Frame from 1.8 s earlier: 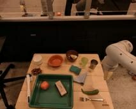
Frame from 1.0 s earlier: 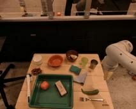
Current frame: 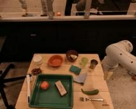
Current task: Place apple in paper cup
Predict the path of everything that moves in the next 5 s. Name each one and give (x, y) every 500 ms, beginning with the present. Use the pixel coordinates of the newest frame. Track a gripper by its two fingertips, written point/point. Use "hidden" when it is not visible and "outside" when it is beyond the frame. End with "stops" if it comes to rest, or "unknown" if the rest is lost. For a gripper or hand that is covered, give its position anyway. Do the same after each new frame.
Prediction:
robot's right gripper: (105, 79)/(101, 64) (105, 79)/(101, 64) (105, 80)/(101, 65) (97, 90)/(93, 73) (88, 95)/(84, 77) (87, 95)/(83, 77) (86, 97)/(82, 79) (73, 100)/(70, 81) (61, 100)/(58, 82) (55, 99)/(53, 81) (55, 99)/(53, 81)

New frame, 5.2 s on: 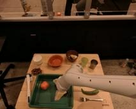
red apple: (45, 85) (45, 85) (45, 85) (45, 85) (45, 85) (45, 85) (45, 85) (45, 85) (45, 85) (45, 83) (43, 80)
robot's right gripper: (55, 99)/(53, 81) (53, 97)/(52, 79) (50, 95)/(51, 78) (48, 94)/(49, 78) (46, 93)/(47, 78) (46, 92)/(47, 78) (45, 92)/(45, 78) (44, 90)/(44, 80) (44, 86)/(44, 84) (45, 83)/(45, 82) (43, 79)/(43, 78)

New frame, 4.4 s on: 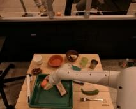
red apple: (45, 84) (43, 81) (41, 77) (39, 74) (38, 71) (36, 68) (33, 64) (33, 60) (33, 58) (34, 56) (35, 56)
robot's right gripper: (45, 83)/(45, 83) (44, 80)/(44, 79) (40, 76)/(40, 75) (40, 76)/(40, 75) (40, 74)/(40, 73) (37, 68)/(37, 67) (33, 64)/(33, 63) (33, 60)/(33, 60) (33, 58)/(33, 57) (34, 57)/(34, 56) (35, 56)/(35, 56)

